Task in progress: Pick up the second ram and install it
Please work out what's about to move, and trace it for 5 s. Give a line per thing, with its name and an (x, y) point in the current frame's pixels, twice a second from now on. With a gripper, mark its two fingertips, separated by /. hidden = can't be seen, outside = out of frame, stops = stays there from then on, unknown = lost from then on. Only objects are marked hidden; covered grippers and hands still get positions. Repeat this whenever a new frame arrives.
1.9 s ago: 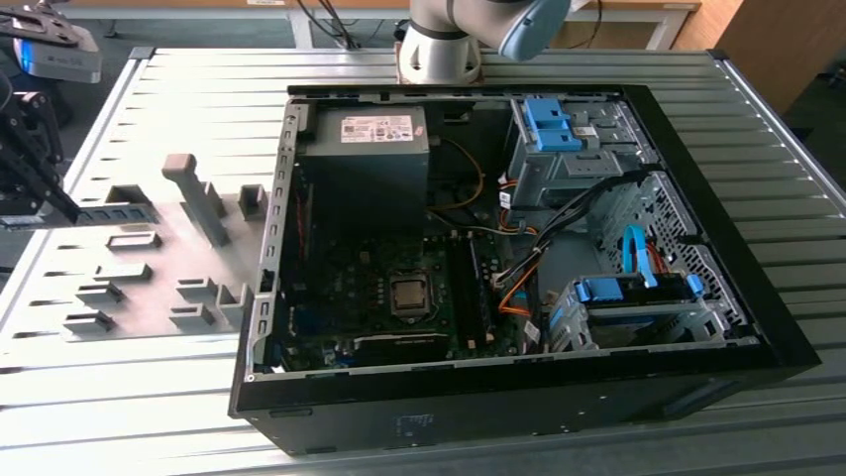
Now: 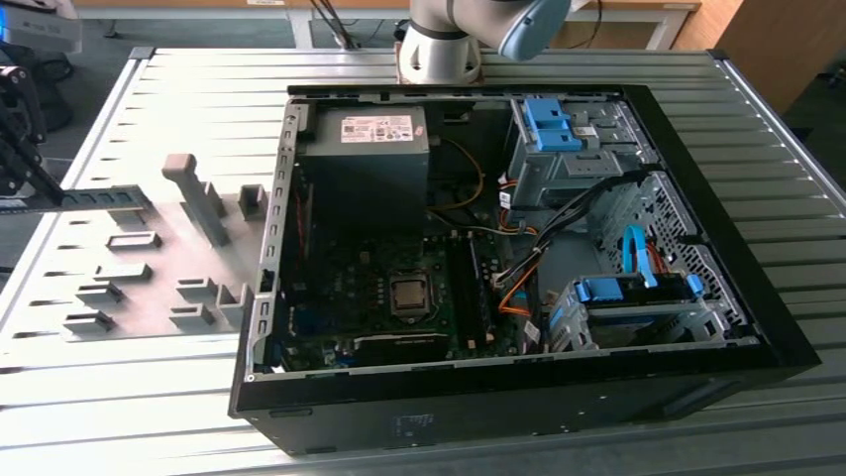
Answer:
blue RAM stick: (59, 201) (47, 190) (35, 180) (23, 169) (11, 157) (3, 148) (0, 145) (3, 145) (7, 145) (11, 145) (16, 145)
gripper: (45, 220)/(43, 224) (37, 213)/(35, 217) (26, 203)/(24, 207) (13, 192)/(12, 196) (1, 180)/outside outside outside outside outside (1, 169)/outside (6, 169)/(4, 173)

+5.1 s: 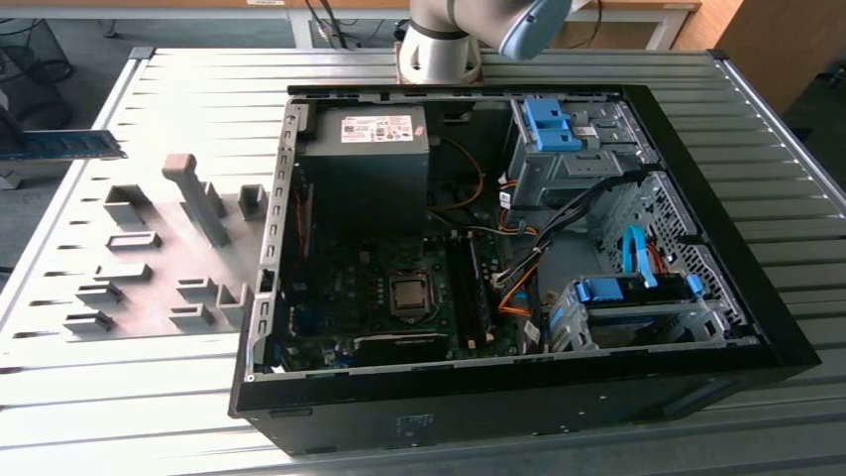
blue RAM stick: (17, 145) (22, 145) (27, 145) (32, 145) (38, 145) (42, 145) (48, 145) (54, 145) (61, 145) (67, 144) (74, 144)
gripper: (7, 169)/(5, 173) (11, 169)/(9, 173) (16, 169)/(13, 172) (21, 168)/(18, 172) (26, 168)/(24, 172) (31, 168)/(29, 172) (37, 168)/(35, 171) (43, 167)/(41, 171) (49, 167)/(47, 171) (55, 167)/(53, 171) (62, 166)/(60, 170)

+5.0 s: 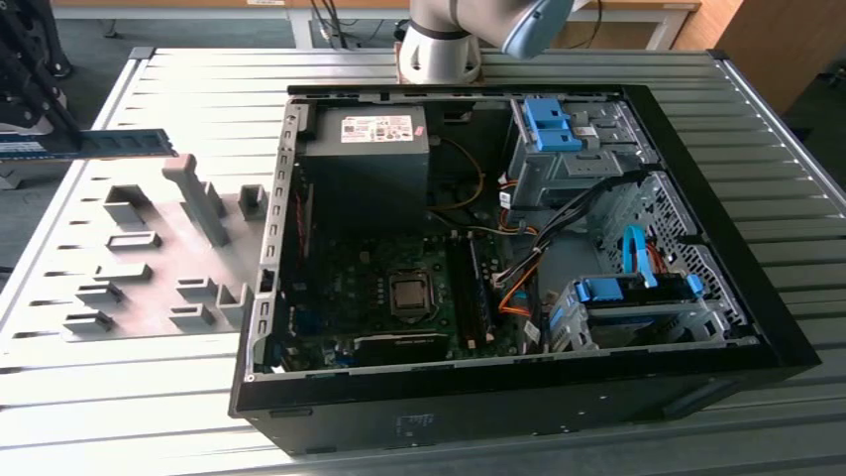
blue RAM stick: (74, 144) (82, 144) (90, 144) (98, 144) (106, 144) (116, 144) (126, 143) (135, 143) (144, 143) (153, 143) (163, 143)
gripper: (62, 166)/(60, 170) (69, 166)/(67, 170) (76, 166)/(74, 170) (85, 165)/(83, 169) (94, 165)/(92, 169) (103, 165)/(102, 168) (112, 164)/(111, 168) (121, 164)/(120, 168) (130, 163)/(129, 167) (140, 163)/(139, 167) (150, 162)/(149, 166)

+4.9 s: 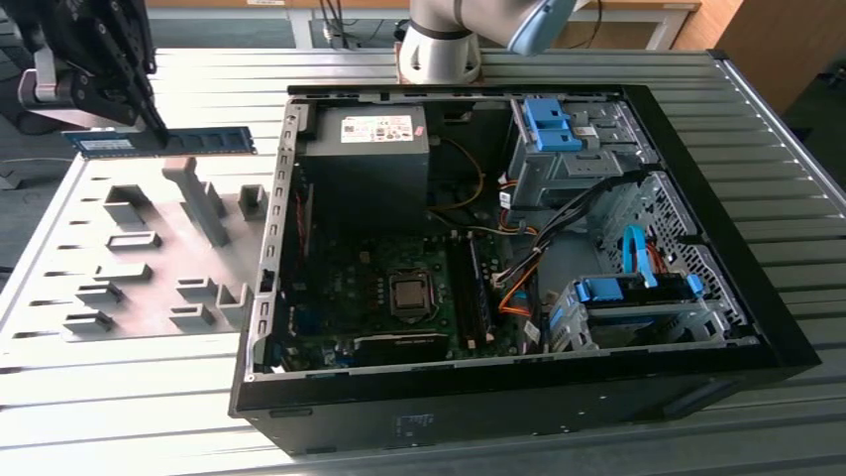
blue RAM stick: (161, 143) (172, 142) (182, 141) (193, 141) (206, 141) (215, 141) (225, 141) (234, 141) (243, 141) (252, 140) (262, 140)
gripper: (148, 163)/(147, 166) (158, 162)/(156, 166) (168, 162)/(166, 165) (179, 161)/(178, 165) (191, 161)/(190, 164) (201, 160)/(200, 164) (212, 160)/(211, 163) (218, 159)/(217, 163) (229, 159)/(229, 162) (238, 158)/(238, 162) (246, 158)/(245, 162)

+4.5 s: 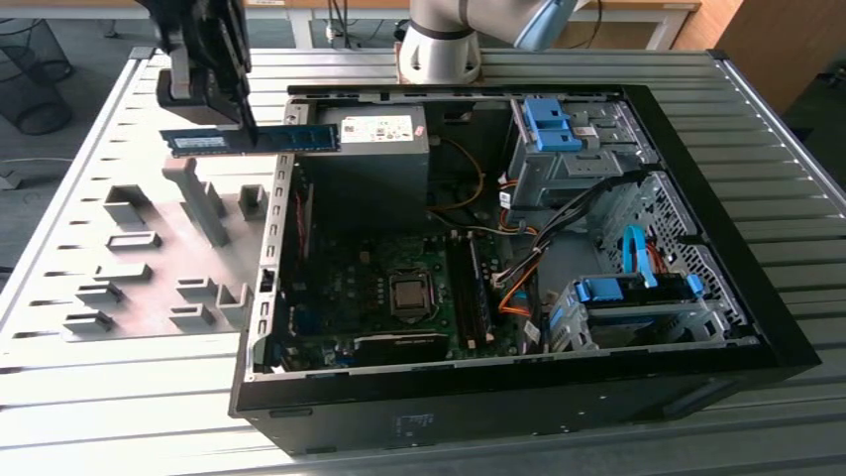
blue RAM stick: (252, 140) (262, 140) (271, 139) (280, 139) (289, 139) (296, 139) (305, 139) (315, 139) (320, 138) (326, 138) (332, 138)
gripper: (238, 158)/(238, 162) (246, 158)/(245, 162) (254, 158)/(254, 161) (263, 157)/(262, 161) (273, 157)/(273, 160) (281, 156)/(281, 160) (291, 156)/(290, 160) (300, 155)/(300, 159) (307, 155)/(307, 159) (313, 155)/(313, 158) (319, 155)/(319, 158)

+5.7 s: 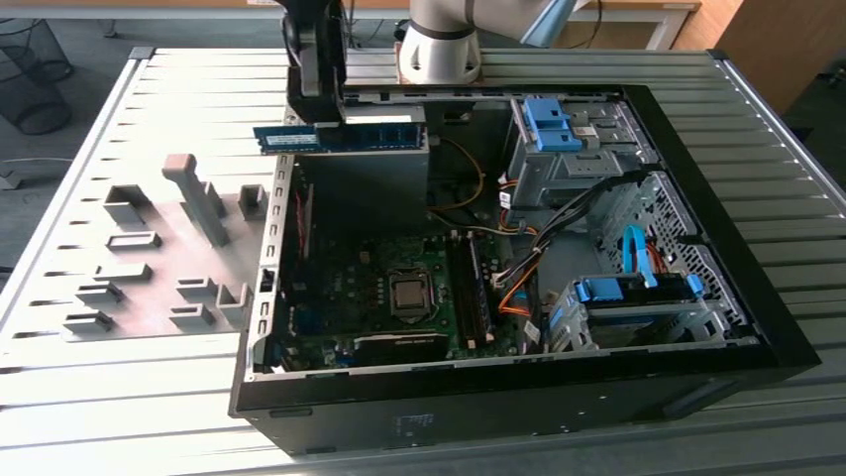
blue RAM stick: (341, 138) (347, 138) (353, 138) (360, 138) (367, 138) (375, 137) (382, 136) (389, 136) (396, 136) (404, 136) (411, 136)
gripper: (327, 154)/(327, 158) (333, 154)/(333, 157) (339, 154)/(339, 157) (346, 153)/(346, 157) (355, 153)/(355, 156) (364, 152)/(364, 156) (370, 152)/(371, 156) (377, 152)/(377, 155) (384, 151)/(384, 155) (392, 151)/(392, 155) (399, 151)/(400, 154)

